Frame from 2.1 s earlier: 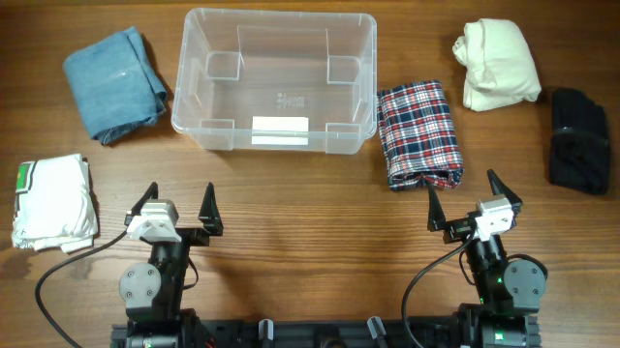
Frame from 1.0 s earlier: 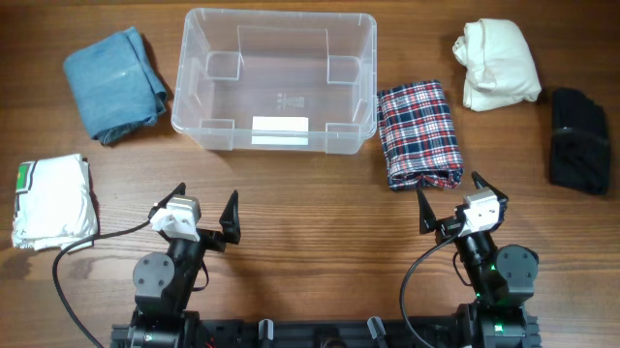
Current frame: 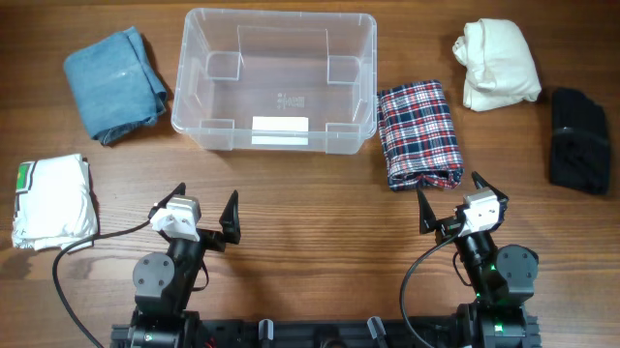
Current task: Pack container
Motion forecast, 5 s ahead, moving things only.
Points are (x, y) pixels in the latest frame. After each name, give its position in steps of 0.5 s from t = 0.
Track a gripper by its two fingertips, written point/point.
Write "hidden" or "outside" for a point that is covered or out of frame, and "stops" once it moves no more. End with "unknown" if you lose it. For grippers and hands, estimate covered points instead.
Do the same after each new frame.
folded plaid cloth: (419, 134) (419, 134) (419, 134) (419, 134) (419, 134) (419, 134) (418, 131) (450, 86) (366, 67) (276, 58) (249, 60)
robot's right gripper: (421, 188)/(472, 173) (414, 191)/(469, 157) (449, 107)/(496, 89) (442, 109)/(479, 110) (428, 133)/(461, 133) (420, 137)/(450, 135) (431, 133)/(434, 133) (447, 101)/(450, 102) (414, 46)/(419, 46) (276, 61)/(282, 61) (257, 61)/(263, 61)

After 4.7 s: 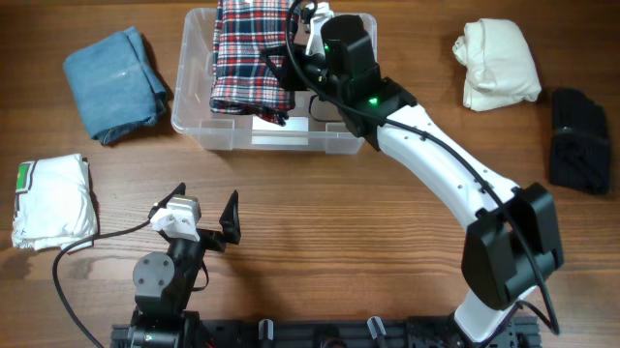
folded plaid cloth: (254, 56) (247, 63) (246, 70) (245, 79) (248, 85) stops
robot's right gripper: (267, 54)/(272, 54) (252, 67)/(258, 67) (256, 77)/(261, 77) (253, 88)/(261, 89) (263, 80)/(275, 82) (294, 97)/(300, 97) (291, 80)/(299, 78) (300, 71)/(300, 71) (298, 87)/(299, 87) (283, 94)/(283, 93) (280, 101)/(281, 101)

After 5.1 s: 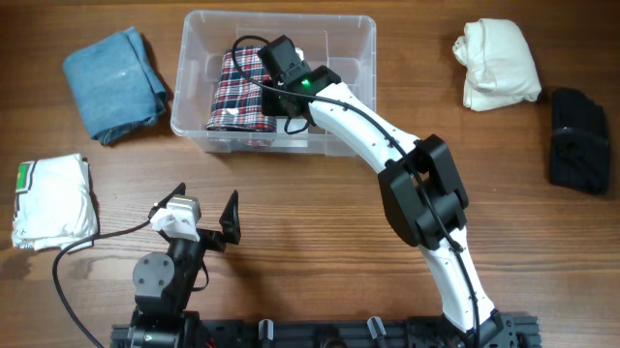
robot's right gripper: (276, 101)/(276, 101) (264, 101)/(264, 100) (273, 96)/(273, 96) (275, 81)/(276, 81) (275, 83)/(275, 83) (272, 85)/(273, 85) (340, 11)/(396, 18) (460, 25)/(520, 11) (444, 73)/(487, 50) (455, 87)/(494, 63) (474, 81)/(504, 66)

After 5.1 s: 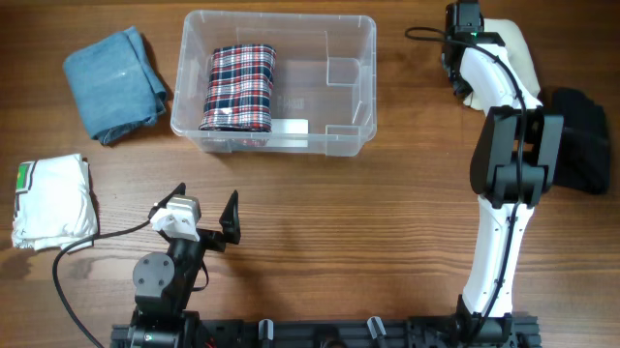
folded cream cloth: (497, 64) (506, 46) (413, 37) (344, 66) (302, 85) (300, 86) (297, 88) (297, 89) (300, 90) stops
robot's right gripper: (477, 79)/(500, 68) (498, 48)/(507, 47) (389, 38)/(400, 37) (293, 87)/(301, 87) (301, 91)/(309, 91) (303, 93)/(312, 93) (278, 85)/(304, 85) (259, 75)/(262, 74) (266, 94)/(268, 94) (268, 78)/(274, 77) (285, 101)/(290, 100)

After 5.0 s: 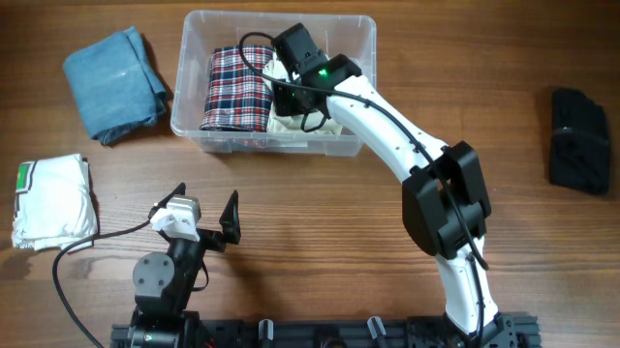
robot's right gripper: (285, 101)/(290, 100) (292, 103)/(298, 102) (281, 76)/(287, 76) (282, 79)/(288, 78) (306, 86)/(312, 84) (299, 113)/(304, 112) (294, 108)/(301, 106) (453, 41)/(486, 42) (541, 88)/(594, 95) (546, 117)/(595, 111) (545, 130)/(598, 124)

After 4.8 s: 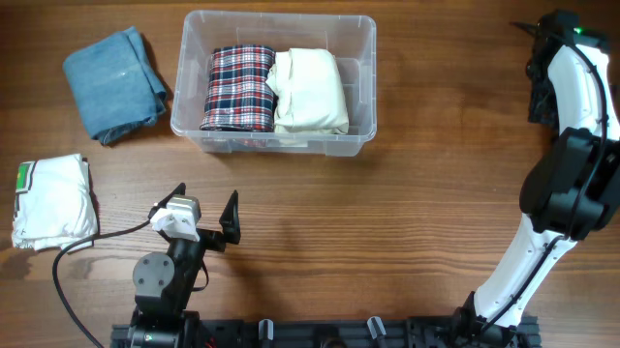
folded black cloth: hidden hidden hidden hidden hidden hidden hidden (339, 46) (322, 48) (335, 60) (330, 70)
robot's right gripper: (557, 122)/(612, 118) (540, 140)/(590, 130) (553, 140)/(605, 130) (545, 144)/(595, 132) (552, 142)/(594, 132) (565, 143)/(581, 141) (545, 57)/(558, 58) (349, 63)/(361, 59) (313, 62)/(325, 59) (331, 72)/(342, 70) (322, 77)/(332, 75)

